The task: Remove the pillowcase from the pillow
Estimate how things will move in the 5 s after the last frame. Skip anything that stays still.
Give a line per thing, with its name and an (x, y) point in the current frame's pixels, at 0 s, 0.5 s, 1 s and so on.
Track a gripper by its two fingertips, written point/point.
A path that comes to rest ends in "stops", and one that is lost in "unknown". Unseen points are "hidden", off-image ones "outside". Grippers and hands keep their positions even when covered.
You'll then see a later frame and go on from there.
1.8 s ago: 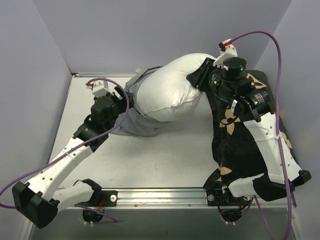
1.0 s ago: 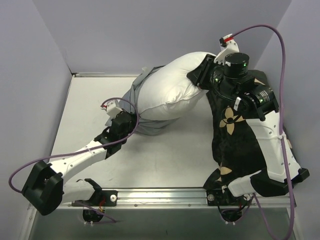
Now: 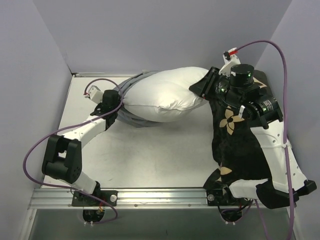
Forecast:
white pillow: (162, 96) (147, 118) (147, 128) (147, 131) (148, 131) (151, 129) (154, 127) (148, 111) (150, 108) (154, 110) (163, 111)
gray pillowcase: (137, 101) (127, 95) (120, 97) (116, 97) (114, 97) (107, 110) (103, 124) (104, 126) (107, 126) (109, 125) (113, 130)
robot's left gripper: (115, 103)/(115, 102) (97, 116)/(104, 107) (121, 87)/(136, 86) (147, 95)/(161, 106) (147, 89)/(157, 99) (127, 81)/(127, 81) (108, 92)/(108, 92) (91, 94)/(91, 94) (99, 94)/(99, 94) (107, 94)/(107, 94) (110, 94)/(110, 94)
robot's right gripper: (191, 87)/(193, 88) (177, 139)/(179, 139) (175, 154)/(177, 154) (176, 153)/(178, 153) (178, 152)/(179, 152) (184, 148)/(185, 148) (200, 136)/(201, 136) (212, 109)/(213, 109) (166, 95)/(184, 92) (164, 96)/(178, 95) (175, 93)/(175, 93)

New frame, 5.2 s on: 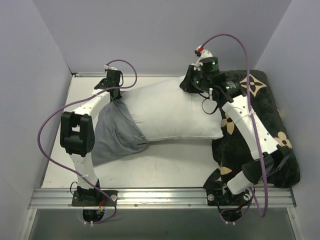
white pillow: (167, 111) (176, 112) (180, 115) (182, 116) (178, 117) (164, 123) (159, 127) (160, 126) (162, 121) (166, 115) (172, 115)
gray pillowcase: (116, 134) (124, 132) (127, 132) (128, 131) (128, 125) (114, 116) (113, 113) (113, 112) (113, 111) (115, 112) (118, 117)
robot's left gripper: (112, 96)/(112, 96) (108, 95)/(121, 94) (114, 103)/(132, 99) (127, 131)/(144, 128) (121, 128)/(124, 126) (102, 128)/(105, 125) (101, 127)/(101, 127) (104, 126)/(104, 126) (106, 123)/(106, 123) (106, 116)/(109, 115) (113, 107)/(130, 103)
robot's right gripper: (182, 85)/(183, 85) (194, 88)/(194, 88) (197, 90)/(198, 90) (196, 91)/(197, 91) (200, 85)/(200, 85) (205, 73)/(205, 73) (170, 98)/(180, 95) (141, 144)/(149, 126) (146, 137)/(152, 124) (154, 114)/(154, 114) (159, 104)/(160, 103)

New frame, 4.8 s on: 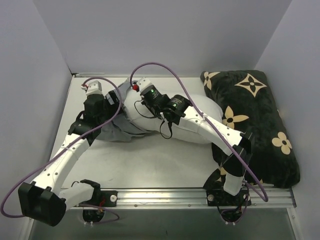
white pillow: (171, 115) (174, 116) (167, 115) (165, 118) (167, 119) (168, 125) (168, 127) (170, 127) (176, 120) (173, 129) (163, 141)
gray pillowcase: (118, 116) (117, 119) (117, 116) (119, 114) (117, 114) (116, 120) (116, 120) (117, 119) (123, 105) (120, 93) (117, 95)
robot's left gripper: (106, 110)/(122, 104) (116, 113)/(120, 112) (98, 112)/(100, 110) (103, 108)/(103, 108) (109, 98)/(109, 98) (113, 102)/(113, 102) (114, 102)/(114, 102) (112, 103)/(117, 102) (109, 100)/(128, 100) (122, 108)/(137, 108) (101, 94)/(101, 93)
robot's right gripper: (157, 106)/(157, 105) (161, 104)/(161, 103) (158, 101)/(159, 101) (161, 104)/(161, 103) (162, 102)/(162, 102) (143, 111)/(156, 99) (140, 126)/(150, 109) (146, 120)/(146, 119) (152, 104)/(152, 104) (150, 103)/(151, 102) (146, 115)/(147, 115)

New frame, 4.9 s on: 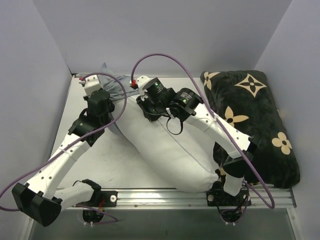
white pillow: (164, 141) (156, 143) (157, 145) (158, 145) (158, 144) (162, 143) (174, 122) (171, 109) (161, 116) (152, 123) (145, 127)
gray pillowcase: (117, 95) (117, 93) (122, 91) (124, 91) (119, 94) (107, 102) (116, 109) (119, 111) (112, 119) (108, 124) (107, 125)
robot's left gripper: (102, 96)/(103, 96) (92, 89)/(98, 87) (97, 83)/(106, 80) (110, 82)/(127, 83) (114, 74)/(118, 74) (93, 74)/(95, 73) (92, 88)/(93, 87) (82, 105)/(84, 104) (80, 111)/(92, 101) (83, 104)/(98, 97) (101, 108)/(118, 107)
robot's right gripper: (146, 114)/(147, 113) (145, 119)/(146, 119) (144, 121)/(145, 120) (148, 122)/(149, 122) (146, 123)/(147, 122) (151, 126)/(152, 125) (168, 102)/(169, 101) (166, 80)/(168, 80) (142, 93)/(143, 93) (125, 101)/(141, 98) (169, 113)/(187, 111)

